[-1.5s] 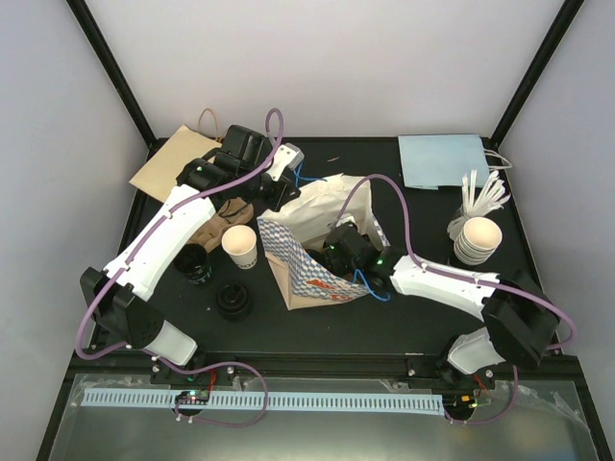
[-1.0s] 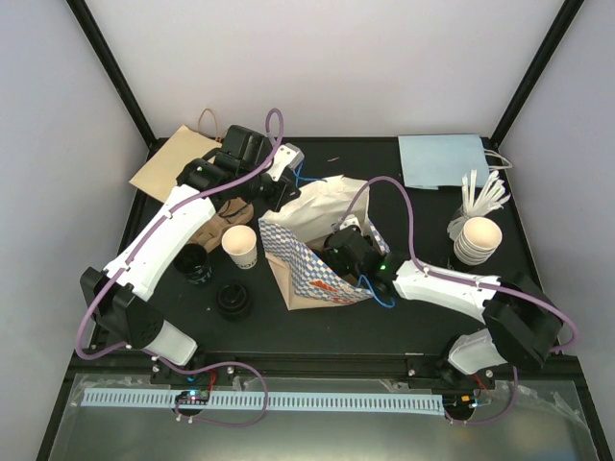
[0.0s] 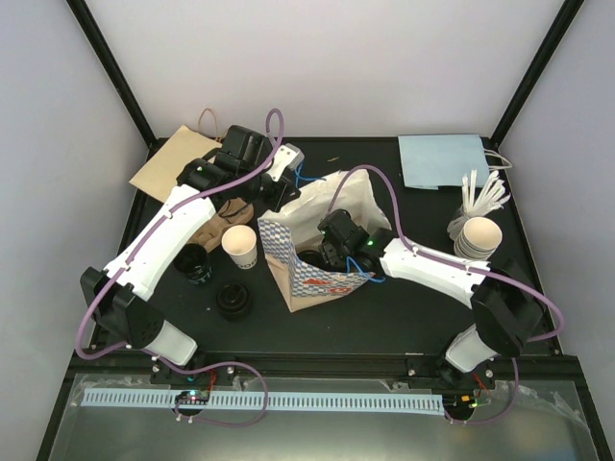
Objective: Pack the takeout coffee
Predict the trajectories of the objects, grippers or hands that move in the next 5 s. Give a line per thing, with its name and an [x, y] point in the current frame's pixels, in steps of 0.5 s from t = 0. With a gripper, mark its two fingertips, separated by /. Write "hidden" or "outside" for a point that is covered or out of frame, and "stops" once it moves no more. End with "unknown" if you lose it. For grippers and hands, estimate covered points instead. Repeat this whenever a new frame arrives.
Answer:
coffee cup with black lid: [310, 261] [309, 264] [308, 266] [309, 266] [320, 254] [331, 243] [340, 233] stops
white wrapped straw: [465, 197] [465, 197] [465, 197] [465, 197] hidden hidden hidden hidden hidden hidden [415, 150]
robot's left gripper: [298, 194]/[298, 194] [297, 195]/[298, 195] [298, 196]/[298, 197] [297, 196]/[298, 197] [302, 188]/[302, 188] [298, 173]/[307, 177] [271, 169]/[295, 182] [244, 186]/[272, 203] stops
robot's right gripper: [327, 254]/[350, 244] [325, 259]/[355, 244] [324, 252]/[357, 235] [325, 229]/[361, 210] [350, 194]/[390, 177] [410, 181]/[448, 178] [451, 195]/[476, 202] [455, 184]/[473, 191] [466, 185]/[466, 185] [485, 159]/[485, 159] [454, 132]/[454, 132]

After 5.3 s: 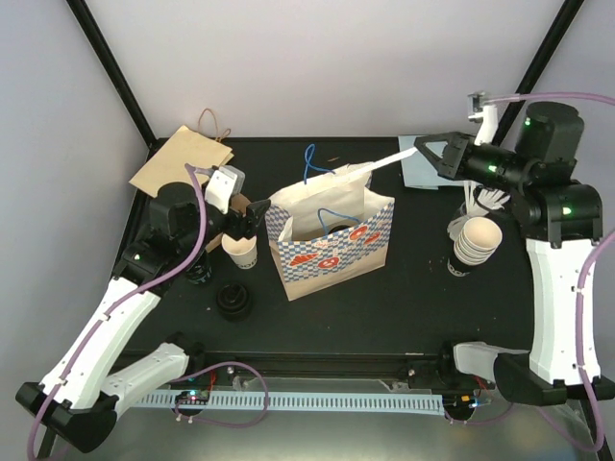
white wrapped straw: [478, 197] [478, 197] hidden hidden hidden hidden [460, 183] [404, 161] [363, 189] hidden hidden
robot's left gripper: [240, 185]/[269, 202] [242, 185]/[271, 202] [242, 185]/[271, 203] [246, 189]/[274, 208] [245, 190]/[273, 209] [245, 190]/[273, 209] [246, 190]/[274, 209] [246, 190]/[274, 209] [246, 190]/[274, 208] [226, 186]/[264, 197] [192, 203]/[229, 194]
robot's right gripper: [417, 142]/[417, 142] [392, 145]/[414, 148] [452, 166]/[475, 173] [459, 175]/[478, 182] [460, 173]/[473, 177] [470, 168]/[470, 168] [488, 147]/[488, 147] [439, 127]/[439, 127] [396, 143]/[396, 142] [392, 163]/[427, 155] [409, 196]/[449, 195]

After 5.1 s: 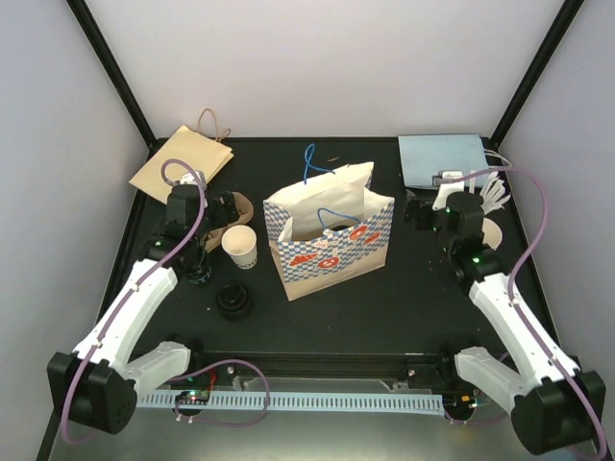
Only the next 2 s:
robot's left gripper: [196, 206]/[232, 196] [205, 199]/[207, 198] [192, 202]/[194, 202] [171, 209]/[205, 199] [173, 213]/[209, 207]
robot's right gripper: [407, 193]/[445, 192] [418, 194]/[418, 194] [425, 195]/[425, 195] [420, 204]/[444, 202] [420, 207]/[445, 204]

